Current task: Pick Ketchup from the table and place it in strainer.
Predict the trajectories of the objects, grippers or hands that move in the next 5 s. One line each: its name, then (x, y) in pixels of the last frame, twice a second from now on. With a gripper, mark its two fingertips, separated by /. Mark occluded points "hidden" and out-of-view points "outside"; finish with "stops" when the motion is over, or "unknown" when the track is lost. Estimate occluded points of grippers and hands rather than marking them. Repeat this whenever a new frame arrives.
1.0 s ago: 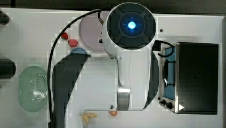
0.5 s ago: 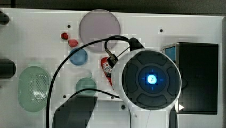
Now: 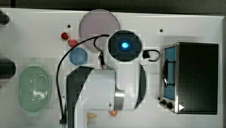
red ketchup bottle: (108, 70) hidden (108, 70) (108, 70) (110, 68) (105, 62) (88, 56) (69, 65) (50, 74) (35, 82) hidden
robot gripper: (108, 57)/(132, 57) (104, 64)/(121, 72) (102, 65)/(117, 75) (102, 67)/(115, 74) (106, 68)/(114, 72) (100, 64)/(109, 68) (81, 58)/(90, 64) (63, 66)/(72, 71) (45, 75)/(54, 79) (31, 82)/(41, 86) (35, 80)/(53, 87)

